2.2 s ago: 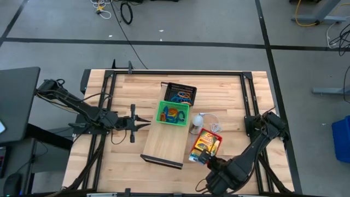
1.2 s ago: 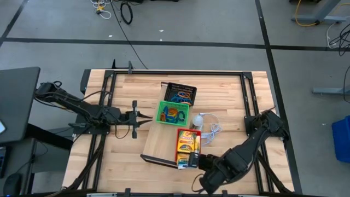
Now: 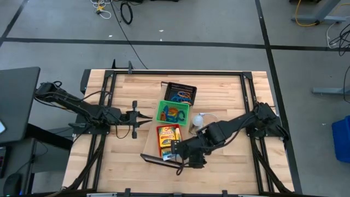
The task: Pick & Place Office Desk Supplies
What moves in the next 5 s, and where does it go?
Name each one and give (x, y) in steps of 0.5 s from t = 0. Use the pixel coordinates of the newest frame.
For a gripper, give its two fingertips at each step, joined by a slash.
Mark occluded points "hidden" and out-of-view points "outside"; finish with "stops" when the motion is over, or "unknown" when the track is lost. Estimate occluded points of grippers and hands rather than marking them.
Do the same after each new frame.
robot's left gripper: (152, 118)/(152, 120) (152, 118)/(152, 120) (152, 118)/(152, 120) (152, 123)/(152, 125) (149, 143)/(148, 143) (151, 148)/(151, 148) stops
robot's right gripper: (183, 152)/(182, 152) (182, 153)/(182, 152) (180, 152)/(177, 152) (174, 155)/(174, 155) (173, 163)/(173, 163) (176, 157)/(176, 157) (181, 151)/(181, 151) (184, 145)/(184, 145) (189, 152)/(189, 152) (191, 158)/(191, 158) (187, 149)/(187, 149)

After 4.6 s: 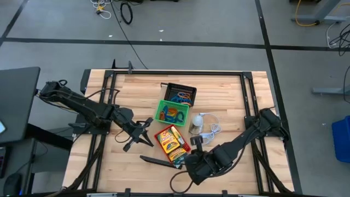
red basket with crayon boxes: (172, 143) (171, 142) (168, 138) (166, 136) stops
robot's left gripper: (153, 146)/(153, 146) (153, 146)/(153, 146) (153, 146)/(153, 146) (153, 146)/(153, 147) (142, 131)/(142, 131) (122, 111)/(122, 111) (118, 105)/(118, 105) (117, 105)/(117, 105) (117, 104)/(117, 105) (120, 109)/(120, 109) (132, 113)/(132, 113)
robot's right gripper: (190, 155)/(190, 155) (187, 147)/(187, 147) (186, 139)/(186, 139) (183, 129)/(183, 129) (188, 130)/(188, 130) (217, 138)/(217, 137) (251, 147)/(251, 147) (245, 148)/(245, 147) (225, 185)/(225, 184) (224, 154)/(223, 153) (229, 141)/(229, 140)

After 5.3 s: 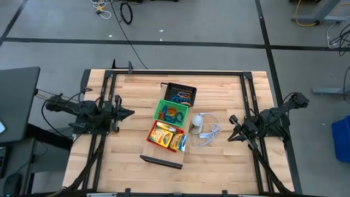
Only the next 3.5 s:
robot's left gripper: (135, 112)/(135, 112) (137, 111)/(137, 111) (138, 113)/(138, 113) (138, 116)/(138, 117) (135, 102)/(135, 102) stops

